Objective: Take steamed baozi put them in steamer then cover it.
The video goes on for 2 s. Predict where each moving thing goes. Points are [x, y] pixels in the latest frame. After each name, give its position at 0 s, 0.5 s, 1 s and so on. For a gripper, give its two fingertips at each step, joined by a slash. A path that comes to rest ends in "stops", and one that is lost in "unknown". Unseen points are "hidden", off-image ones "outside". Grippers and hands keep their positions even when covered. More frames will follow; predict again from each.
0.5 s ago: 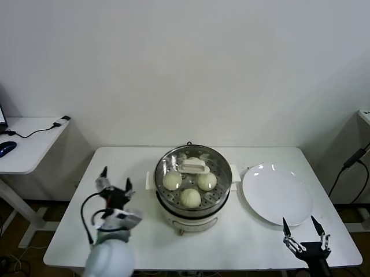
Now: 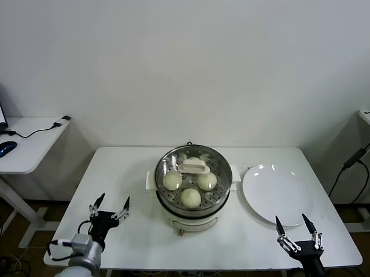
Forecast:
robot's left gripper: [105, 192]/[129, 196] [100, 200]/[123, 198] [97, 201]/[119, 199] stops
robot's right gripper: [300, 215]/[274, 217] [297, 220]/[272, 222] [300, 222]/[275, 223] [302, 223]/[277, 224] [303, 224]/[277, 224]

